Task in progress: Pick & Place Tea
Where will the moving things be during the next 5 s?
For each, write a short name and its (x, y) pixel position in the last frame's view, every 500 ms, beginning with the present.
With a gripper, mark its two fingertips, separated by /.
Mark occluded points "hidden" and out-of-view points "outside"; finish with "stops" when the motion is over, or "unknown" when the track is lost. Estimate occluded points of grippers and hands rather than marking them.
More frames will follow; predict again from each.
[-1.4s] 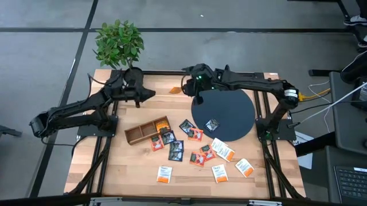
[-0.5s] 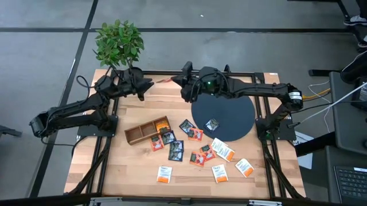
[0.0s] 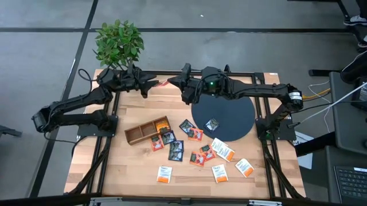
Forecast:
red tea packet: (162, 83) (162, 81) (162, 79) (161, 80) (162, 79) (164, 80) (164, 87) (166, 106) (162, 118) (160, 123) (161, 124)
robot's left gripper: (159, 81)/(157, 76) (160, 83)/(158, 78) (159, 80)/(157, 75) (159, 81)/(158, 76) (159, 81)/(158, 78) (159, 81)/(159, 81) (159, 87)/(159, 87) (162, 107)/(162, 107) (159, 119)/(159, 119) (159, 121)/(159, 121) (157, 123)/(157, 123)
robot's right gripper: (168, 80)/(168, 80) (169, 76)/(169, 76) (171, 74)/(171, 74) (169, 78)/(169, 78) (169, 76)/(169, 76) (169, 76)/(169, 75) (183, 76)/(184, 70) (189, 83)/(191, 77) (191, 86)/(194, 80) stops

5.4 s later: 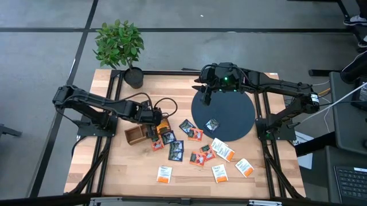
robot's left gripper: (157, 121)/(157, 121) (158, 120)/(158, 120) (158, 121)/(158, 122) (160, 122)/(160, 122) (160, 121)/(161, 124) (163, 122)/(164, 125) (163, 134)/(163, 137) (163, 136)/(163, 139) (165, 135)/(165, 138) (163, 131)/(163, 134) (163, 129)/(163, 132)

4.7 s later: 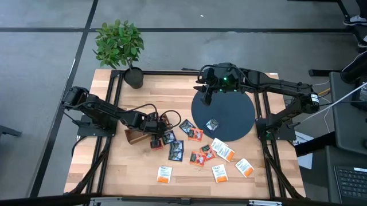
red tea packet: (157, 142) (157, 142) (157, 142) (157, 142) (157, 142) (157, 142) (157, 142) (157, 143) (163, 144) (169, 145) (168, 144)
robot's left gripper: (163, 131)/(163, 134) (162, 126)/(162, 129) (158, 116)/(159, 120) (158, 109)/(159, 112) (159, 127)/(159, 130) (156, 141)/(157, 144) (155, 143)/(155, 146) (157, 144)/(158, 147) (160, 147)/(161, 150) (166, 145)/(167, 148) (167, 144)/(168, 147)
robot's right gripper: (194, 87)/(196, 82) (194, 86)/(197, 81) (194, 85)/(196, 79) (194, 85)/(196, 79) (194, 91)/(196, 86) (194, 107)/(197, 102) (190, 131)/(192, 127) (184, 141)/(185, 138) (182, 148)/(184, 146) (179, 148)/(183, 145) (175, 144)/(179, 141)

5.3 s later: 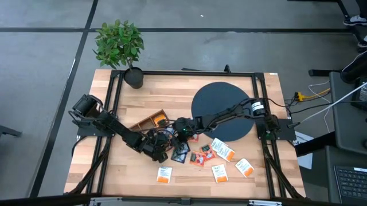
red tea packet: (168, 144) (169, 144) (169, 144) (170, 143) (170, 141) (170, 139) (168, 137) (167, 135) (166, 131) (164, 128) (163, 124)
robot's left gripper: (167, 143)/(168, 146) (167, 145)/(168, 148) (166, 147)/(167, 149) (162, 141)/(163, 144) (162, 138)/(163, 142) (161, 135)/(162, 139) (164, 137)/(164, 137) (163, 137)/(163, 137) (157, 123)/(157, 123) (156, 117)/(156, 117) (156, 116)/(156, 116)
robot's right gripper: (170, 146)/(174, 144) (173, 144)/(173, 144) (173, 145)/(173, 145) (176, 144)/(176, 144) (173, 142)/(174, 142) (172, 139)/(172, 139) (171, 138)/(171, 138) (174, 137)/(174, 136) (187, 127)/(189, 124) (191, 124)/(193, 122) (191, 124)/(192, 122)

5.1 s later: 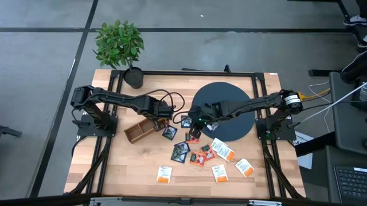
robot's left gripper: (156, 115)/(156, 115) (158, 115)/(158, 116) (158, 117)/(158, 117) (158, 115)/(159, 118) (158, 114)/(160, 117) (163, 119)/(165, 122) (167, 134)/(168, 136) (165, 145)/(165, 148) (158, 162)/(158, 165) (171, 155)/(172, 158) (172, 147)/(174, 148)
robot's right gripper: (191, 124)/(192, 122) (191, 125)/(192, 122) (191, 125)/(192, 122) (191, 125)/(192, 122) (189, 126)/(190, 123) (191, 133)/(192, 131) (198, 136)/(199, 134) (197, 139)/(198, 136) (193, 144)/(194, 142) (190, 149)/(192, 148) (192, 146)/(194, 145)

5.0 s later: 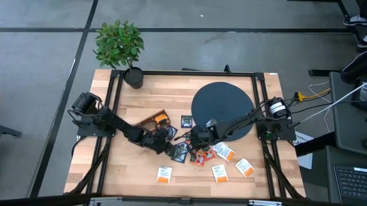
dark blue tea packet: (182, 148) (182, 148) (182, 148) (181, 149) (178, 151) (174, 154) (164, 152) (152, 142) (145, 129) (146, 124) (149, 125)
dark blue tea packet: (179, 156) (179, 156) (179, 157) (179, 158) (181, 161) (186, 162) stops
robot's left gripper: (172, 147)/(174, 148) (171, 147)/(173, 148) (170, 148)/(173, 149) (171, 148)/(173, 148) (171, 149)/(172, 150) (170, 153)/(170, 153) (164, 153)/(164, 153) (151, 142)/(151, 142) (142, 125)/(142, 125) (143, 120)/(143, 120) (146, 121)/(146, 121)
robot's right gripper: (192, 146)/(194, 145) (189, 146)/(191, 144) (187, 146)/(189, 145) (183, 146)/(185, 145) (178, 149)/(180, 147) (178, 149)/(180, 147) (182, 148)/(184, 146) (199, 140)/(201, 138) (211, 136)/(214, 134) (214, 135)/(217, 133) (214, 134)/(216, 132)

